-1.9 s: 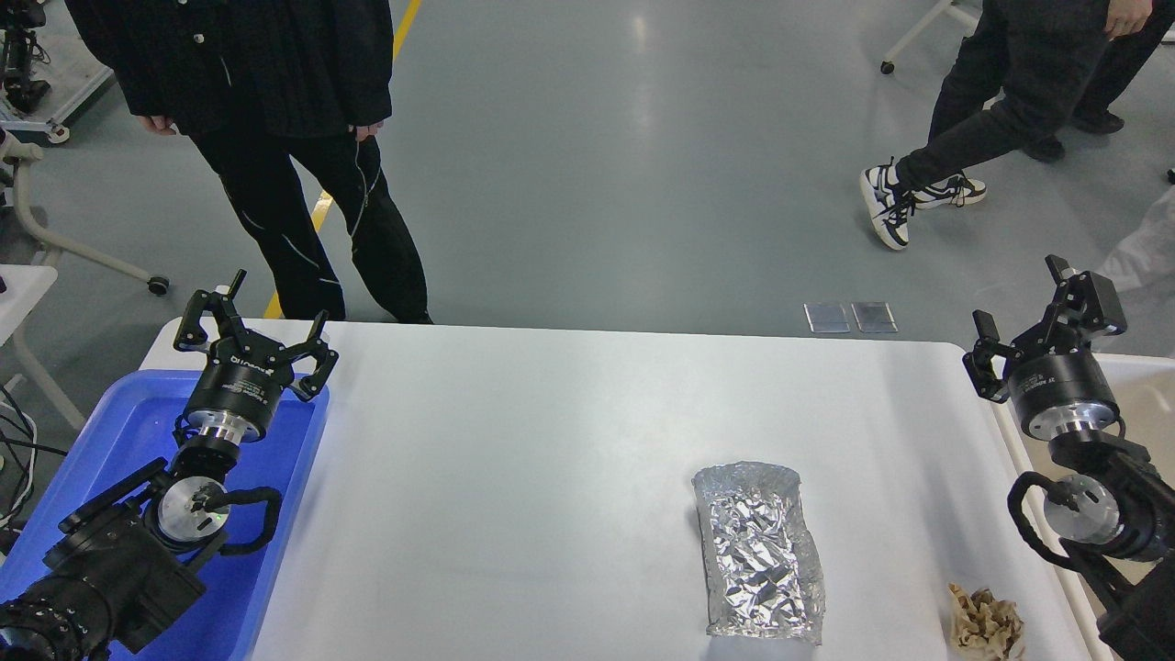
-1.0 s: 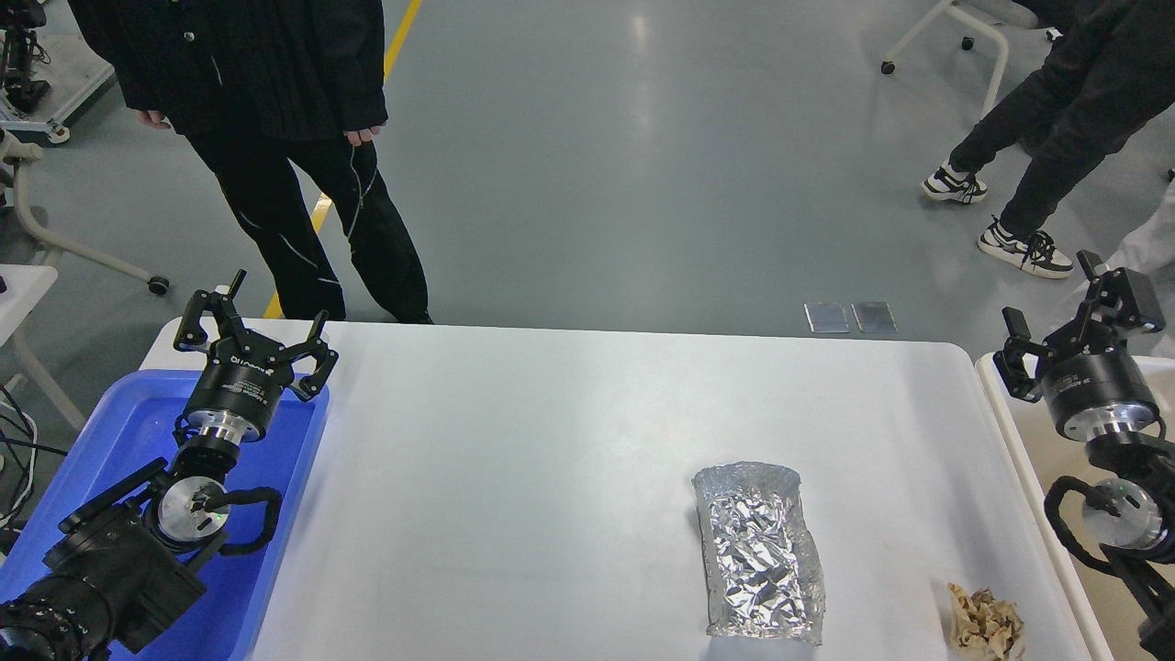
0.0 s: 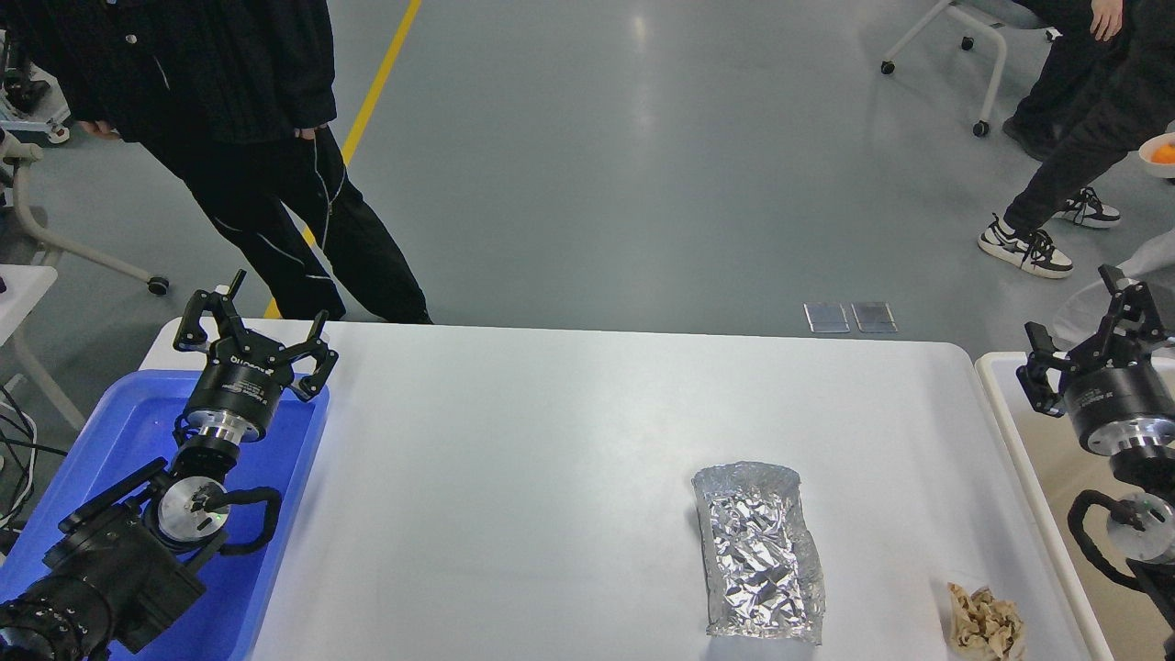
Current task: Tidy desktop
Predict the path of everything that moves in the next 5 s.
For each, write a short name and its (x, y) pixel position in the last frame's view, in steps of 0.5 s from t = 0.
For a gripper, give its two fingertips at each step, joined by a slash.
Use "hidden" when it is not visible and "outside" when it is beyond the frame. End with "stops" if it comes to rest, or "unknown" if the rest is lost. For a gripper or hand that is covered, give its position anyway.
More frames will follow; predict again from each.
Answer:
robot's right gripper: (1120, 265)/(1050, 315) (1134, 240)/(1064, 293) (1094, 197)/(1049, 260) (933, 245)/(961, 288) (806, 390)/(854, 388) (774, 494)/(821, 482) (777, 524)/(825, 512) (761, 540)/(808, 527) (761, 543)/(796, 533) (772, 535)/(772, 535) (771, 521)/(771, 521)

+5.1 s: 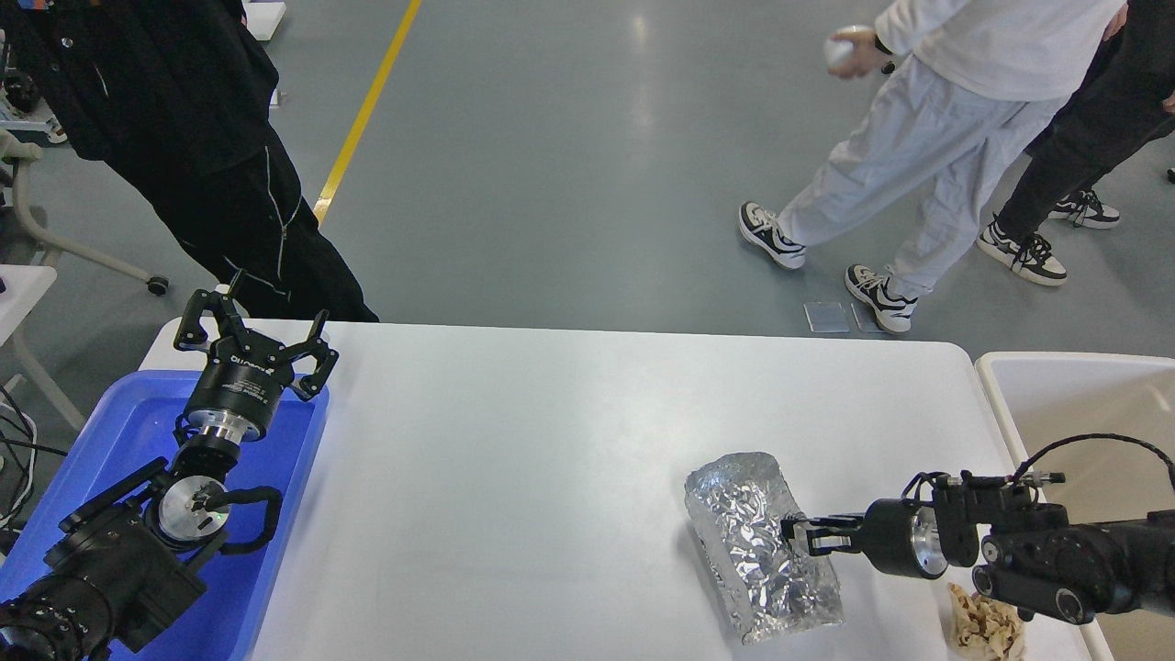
silver foil bag: (762, 547) (788, 426) (862, 283) (990, 172) (1113, 249) (1166, 369) (1154, 459) (1133, 486) hidden hidden hidden
robot's right gripper: (771, 514)/(771, 514) (787, 423)/(787, 423) (857, 270)/(857, 270) (1020, 169)/(1020, 169) outside outside outside outside outside outside outside

